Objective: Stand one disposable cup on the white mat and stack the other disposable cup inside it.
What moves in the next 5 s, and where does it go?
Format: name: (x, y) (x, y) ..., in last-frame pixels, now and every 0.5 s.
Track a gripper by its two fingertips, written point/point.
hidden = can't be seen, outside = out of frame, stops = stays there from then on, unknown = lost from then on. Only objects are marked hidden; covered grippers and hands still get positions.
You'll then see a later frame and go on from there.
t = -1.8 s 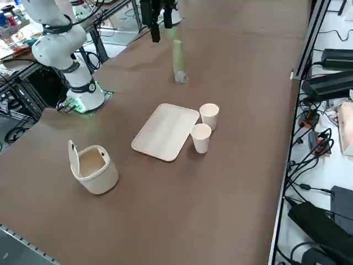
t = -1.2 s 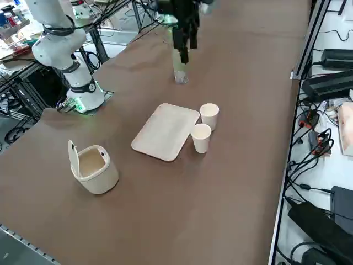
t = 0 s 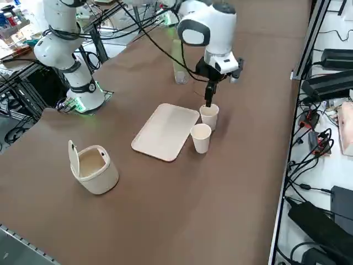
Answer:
white paper cup: (210, 116) (210, 116) (208, 115) (202, 114) (187, 114) (172, 114) (169, 116) (171, 118) stops
gripper: (208, 106)/(213, 93) (207, 110)/(211, 100) (207, 112)/(208, 109) (205, 105)/(205, 104) (183, 97)/(183, 97) (170, 106)/(171, 106) (172, 111)/(172, 111) (169, 115)/(172, 111) (168, 113)/(176, 102) (178, 99)/(186, 87) (196, 111)/(203, 99)

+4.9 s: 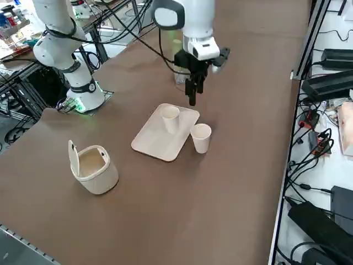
white paper cup: (201, 137) (201, 137) (201, 138) (201, 138) (199, 133) (190, 120) (176, 102) (167, 98) (167, 104) (170, 112) (171, 116)
gripper: (192, 105)/(200, 93) (199, 125)/(206, 113) (198, 132)/(205, 121) (201, 134)/(204, 128) (205, 128)/(205, 128) (193, 109)/(194, 108) (181, 92)/(181, 92) (171, 91)/(171, 91) (172, 98)/(173, 97) (172, 101)/(176, 97) (170, 87)/(182, 77)

